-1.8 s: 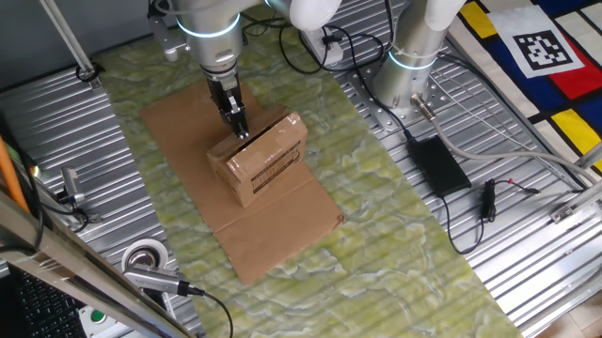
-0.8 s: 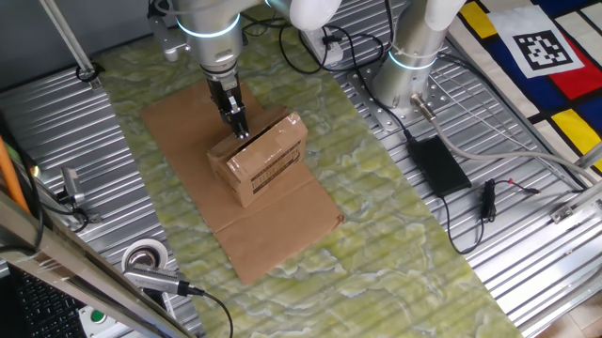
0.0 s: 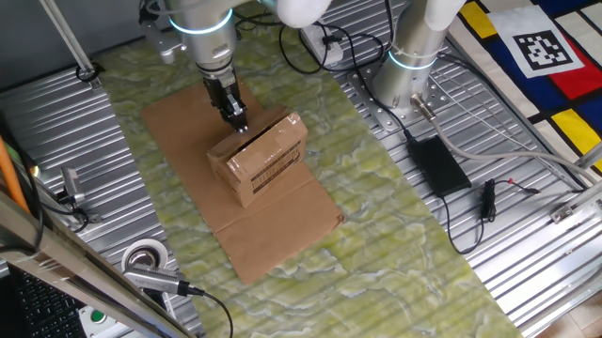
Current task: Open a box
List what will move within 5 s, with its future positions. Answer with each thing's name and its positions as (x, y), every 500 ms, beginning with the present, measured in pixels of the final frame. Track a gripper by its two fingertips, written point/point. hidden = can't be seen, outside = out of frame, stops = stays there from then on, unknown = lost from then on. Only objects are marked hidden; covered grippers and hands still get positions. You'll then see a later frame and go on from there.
gripper: (241, 134)/(225, 114) (236, 127)/(231, 122) (234, 125)/(234, 125) (239, 132)/(239, 132) (249, 144)/(249, 144) stops

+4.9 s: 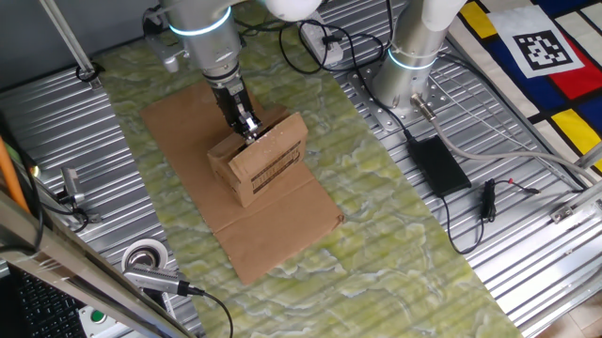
gripper: (250, 142)/(250, 142) (251, 142)/(251, 142) (269, 155)/(269, 155) (272, 156)/(272, 156) (272, 156)/(272, 156) (272, 156)/(272, 156) (279, 164)/(279, 164) (282, 169)/(282, 169) (281, 169)/(281, 169) (280, 169)/(280, 169) (282, 164)/(282, 164)

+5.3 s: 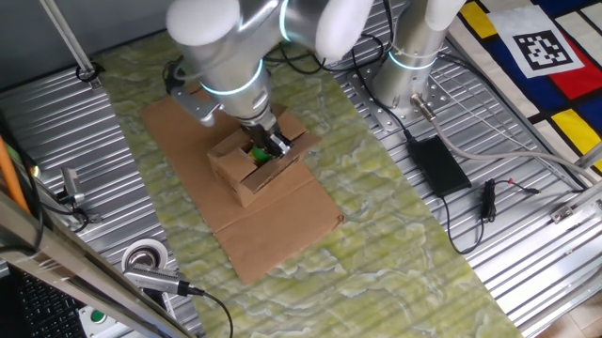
gripper: (276, 155)/(276, 155) (266, 146)/(266, 146) (253, 137)/(253, 137) (244, 127)/(244, 127) (239, 125)/(239, 125) (236, 127)/(236, 127) (233, 127)/(233, 127) (228, 128)/(228, 128) stops

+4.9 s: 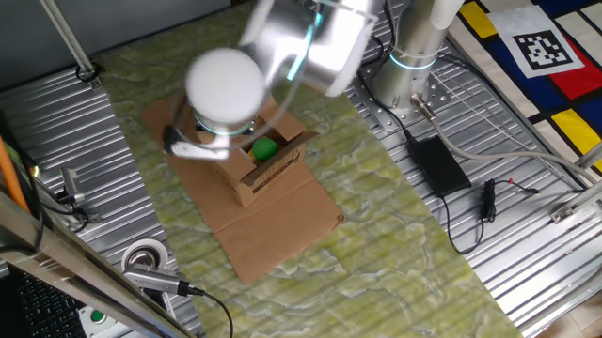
gripper: (225, 130)/(225, 130) (225, 131)/(225, 131) (213, 120)/(213, 120) (225, 133)/(225, 133) (229, 136)/(229, 136) (228, 121)/(228, 121) (240, 124)/(240, 124) (260, 132)/(260, 132) stops

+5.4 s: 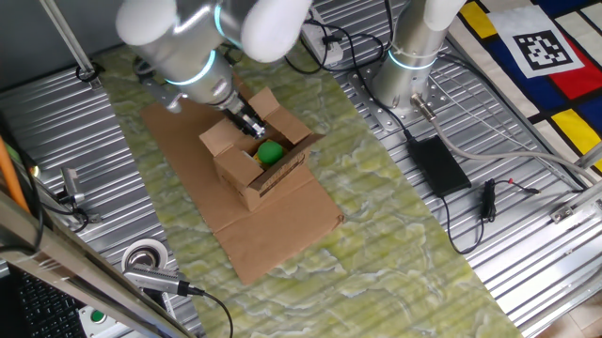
gripper: (260, 135)/(260, 135) (269, 130)/(269, 130) (275, 122)/(275, 122) (285, 106)/(285, 106) (295, 104)/(295, 104) (294, 107)/(294, 107) (296, 114)/(296, 114) (297, 110)/(297, 110) (290, 112)/(290, 112) (273, 127)/(273, 127) (262, 146)/(262, 146)

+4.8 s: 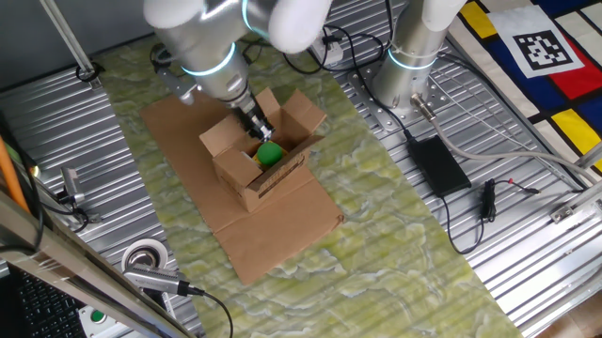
gripper: (265, 139)/(265, 139) (255, 155)/(255, 155) (250, 161)/(250, 161) (245, 158)/(245, 158) (241, 160)/(241, 160) (238, 160)/(238, 160) (237, 161)/(237, 161) (238, 159)/(238, 159) (234, 164)/(234, 164) (224, 170)/(224, 170) (215, 179)/(215, 179)

